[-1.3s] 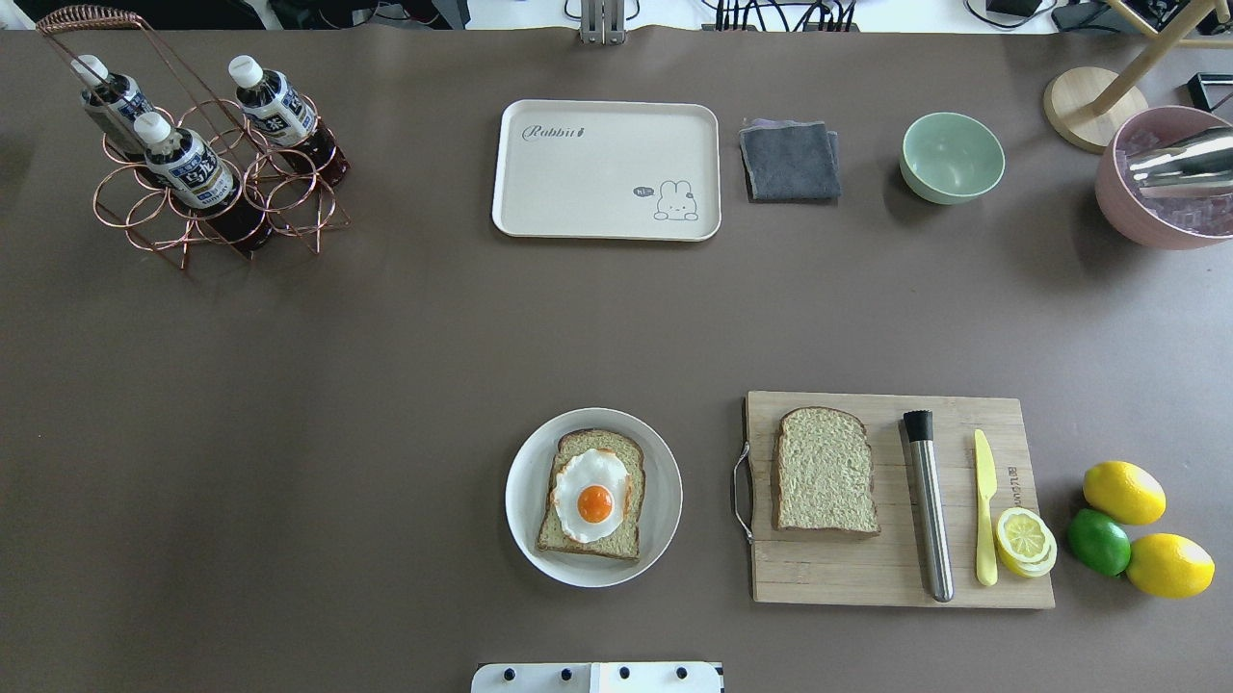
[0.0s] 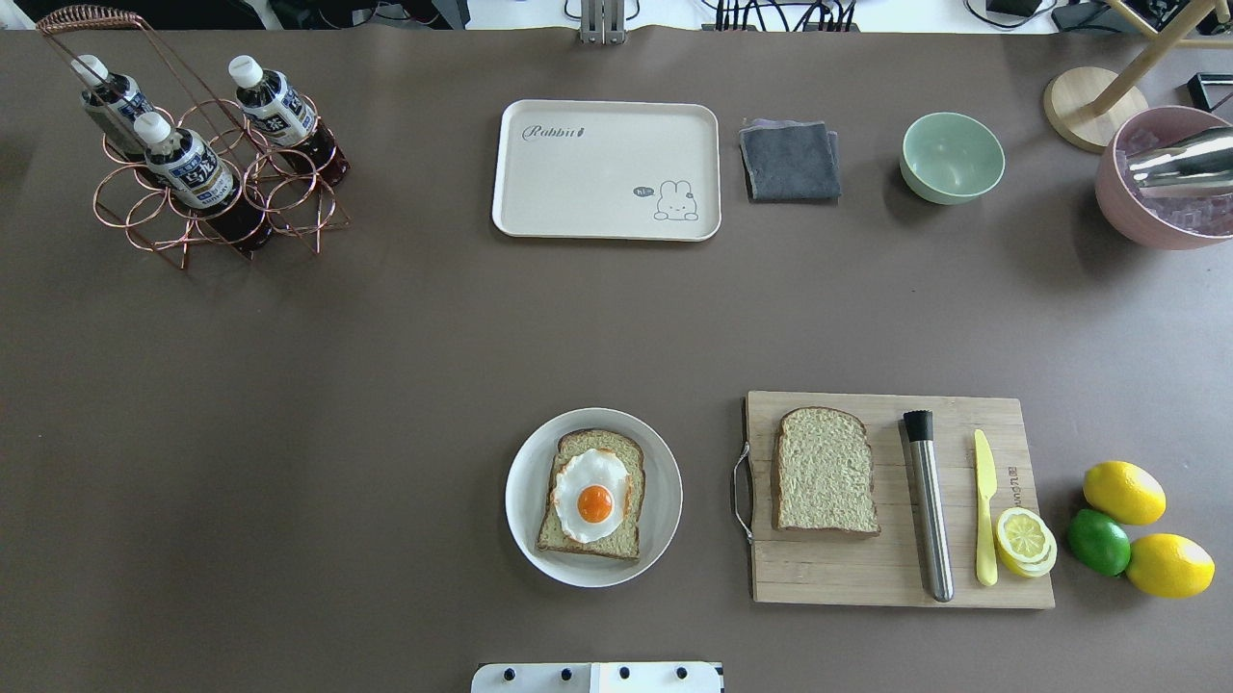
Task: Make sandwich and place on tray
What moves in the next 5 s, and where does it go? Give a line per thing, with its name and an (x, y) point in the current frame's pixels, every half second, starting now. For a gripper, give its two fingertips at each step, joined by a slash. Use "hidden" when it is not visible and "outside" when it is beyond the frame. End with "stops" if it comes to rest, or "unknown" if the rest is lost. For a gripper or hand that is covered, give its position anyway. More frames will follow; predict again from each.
robot's right gripper: outside outside outside outside (1176, 258)/outside (977, 302)/(1051, 306) (827, 379)/(900, 388) (826, 427)/(897, 433) (835, 444)/(898, 452) (845, 454)/(901, 462) (844, 460)/(895, 467)

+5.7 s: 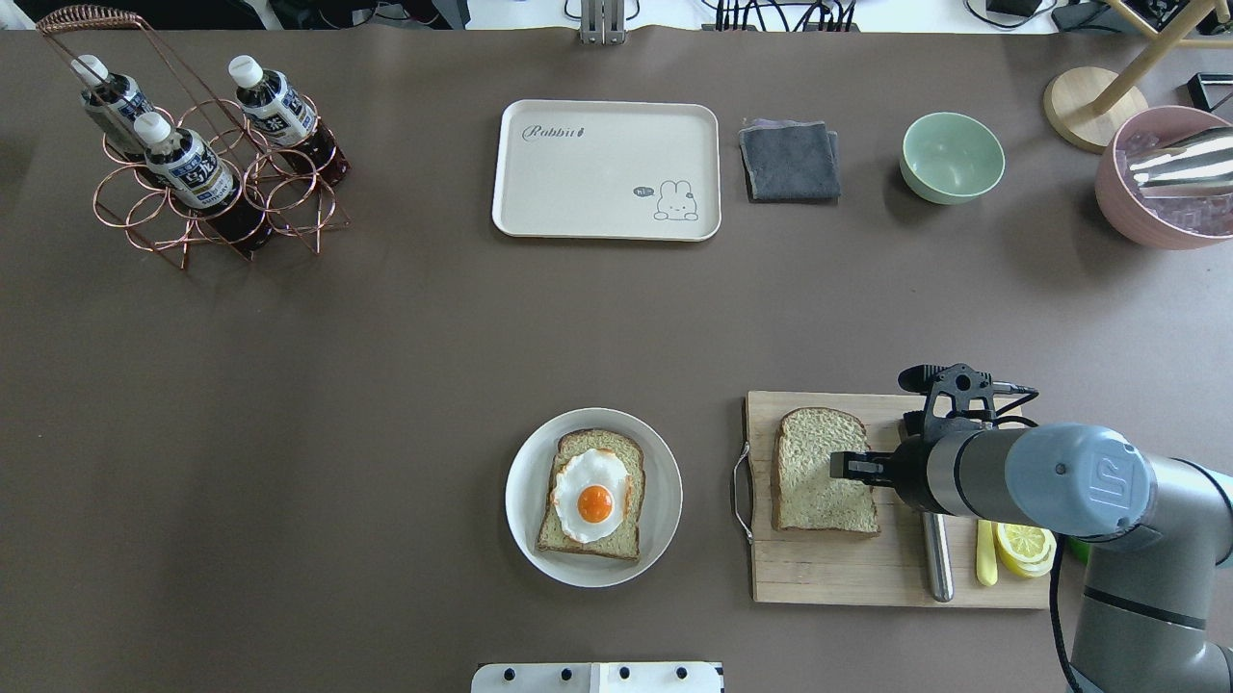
plain bread slice: (825, 472) (818, 464) (808, 453) (760, 414) (612, 476) (588, 507) (587, 496) stops
robot's right gripper: (838, 467)/(884, 472) (847, 467)/(861, 469) (846, 445)/(851, 446) (798, 402)/(802, 404) (654, 462)/(658, 464) (623, 502)/(627, 504) (626, 491)/(630, 492) (624, 476)/(628, 477) (630, 477)/(633, 479) (621, 482)/(625, 484) (623, 485)/(627, 487)

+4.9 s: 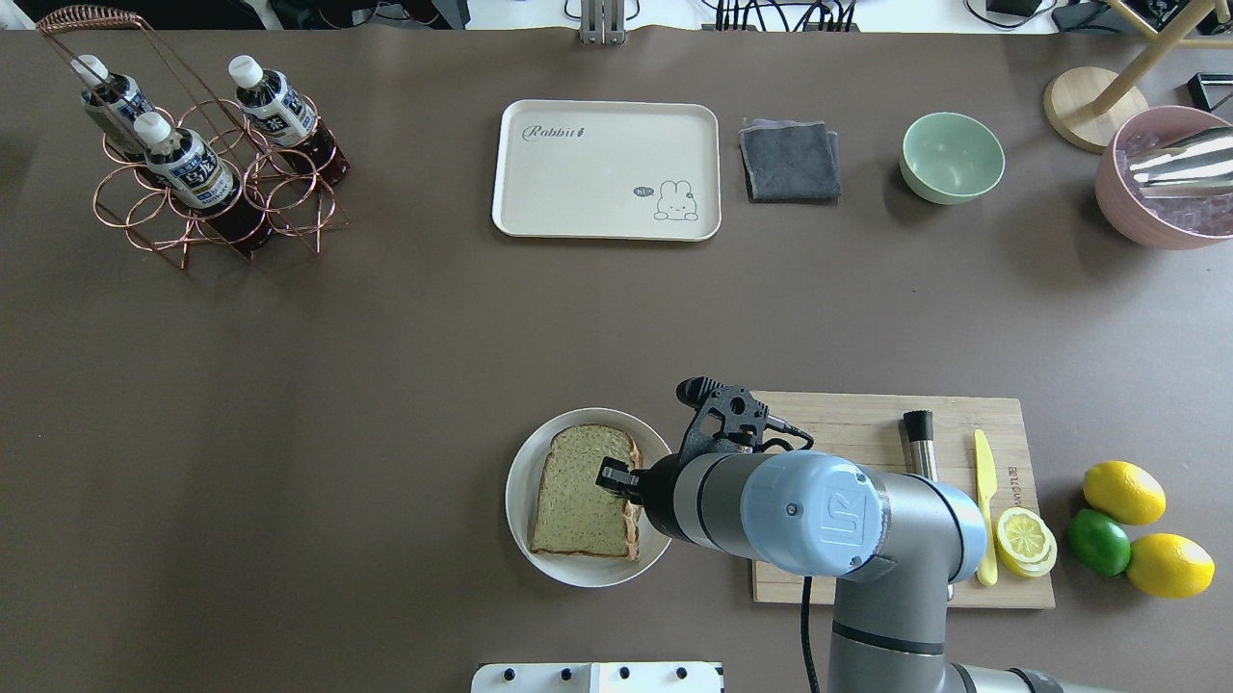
robot's left gripper: outside outside outside outside outside outside outside/(10, 300) (150, 347)/(200, 334) (350, 395)/(408, 386) (466, 434)/(533, 430) (473, 440)/(540, 437)
robot's right gripper: (622, 484)/(626, 486) (626, 485)/(630, 487) (625, 485)/(631, 487) (604, 477)/(653, 493) (604, 452)/(674, 474) (672, 392)/(743, 411) (812, 360)/(885, 371) (976, 340)/(1053, 341) (1123, 346)/(1199, 342) (1231, 343)/outside outside

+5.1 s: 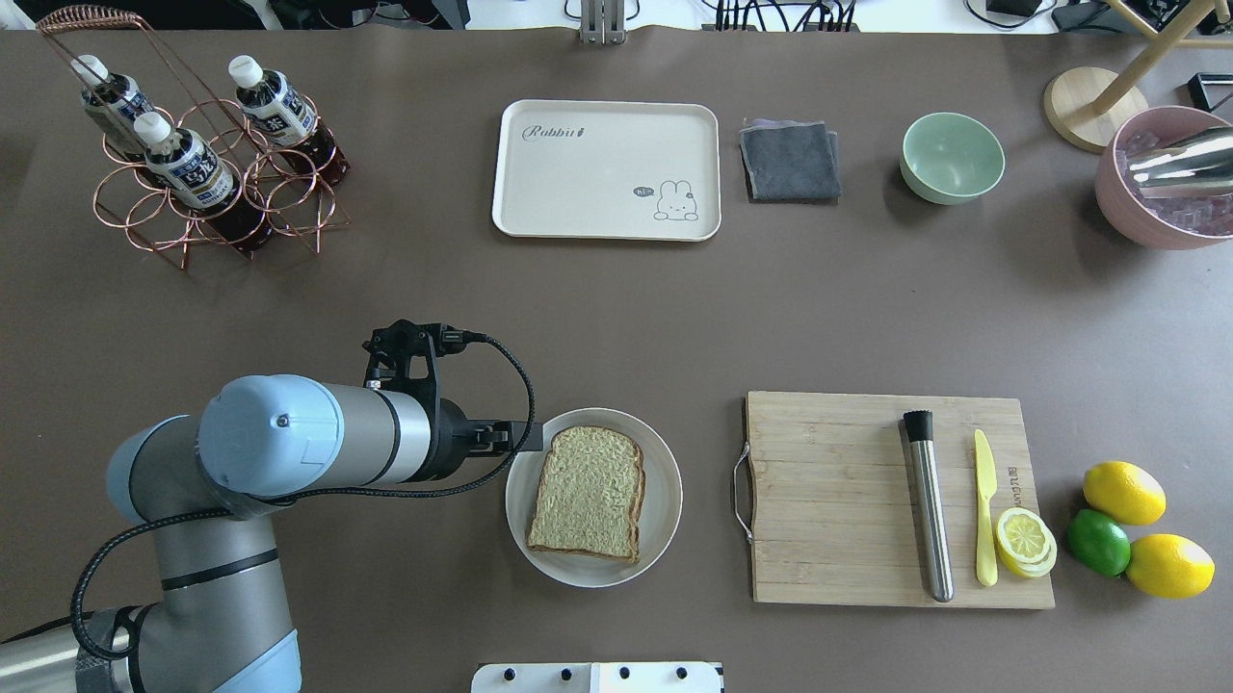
plain bread slice: (586, 493) (586, 493) (586, 493) (586, 493) (586, 493) (586, 493) (586, 493) (586, 494) (584, 483) (575, 447) (572, 349)
round white plate: (593, 497) (593, 497) (593, 497) (593, 497) (593, 497) (593, 497) (593, 497) (595, 497) (594, 485) (587, 449) (581, 355)
bread slice with brown crust: (591, 497) (591, 497) (591, 497) (591, 497) (591, 497) (591, 497) (591, 497) (593, 498) (591, 487) (583, 451) (579, 355)
robot's left gripper: (472, 440)/(539, 438) (466, 442)/(532, 439) (477, 446)/(530, 445) (497, 445)/(541, 443) (502, 451)/(539, 451) (504, 462)/(533, 462) (512, 486)/(538, 487) (522, 491)/(525, 492) (523, 484)/(525, 484) (508, 446)/(510, 446) (498, 355)/(500, 354)

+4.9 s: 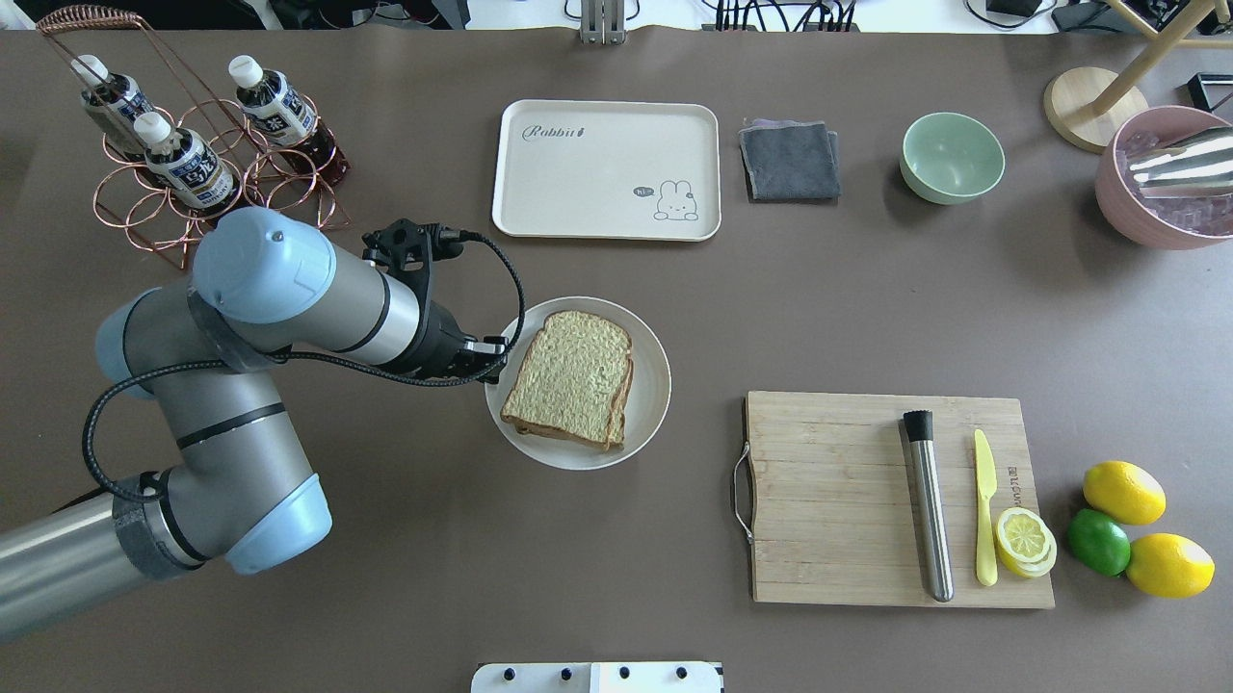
plain bread slice: (568, 377) (583, 279) (589, 221) (594, 167) (613, 143) (621, 151) stops
round white plate: (578, 383) (589, 287) (593, 229) (596, 175) (615, 151) (623, 159) stops
bread slice with brown crust: (576, 383) (587, 287) (593, 229) (598, 175) (617, 151) (625, 159) stops
robot's left gripper: (497, 381)/(499, 381) (509, 285)/(511, 285) (518, 213)/(519, 213) (529, 180)/(531, 180) (550, 168)/(551, 167) (546, 174)/(577, 164) (505, 194)/(564, 175) (420, 271)/(483, 253) (251, 326)/(314, 325) (11, 297)/(71, 314) outside

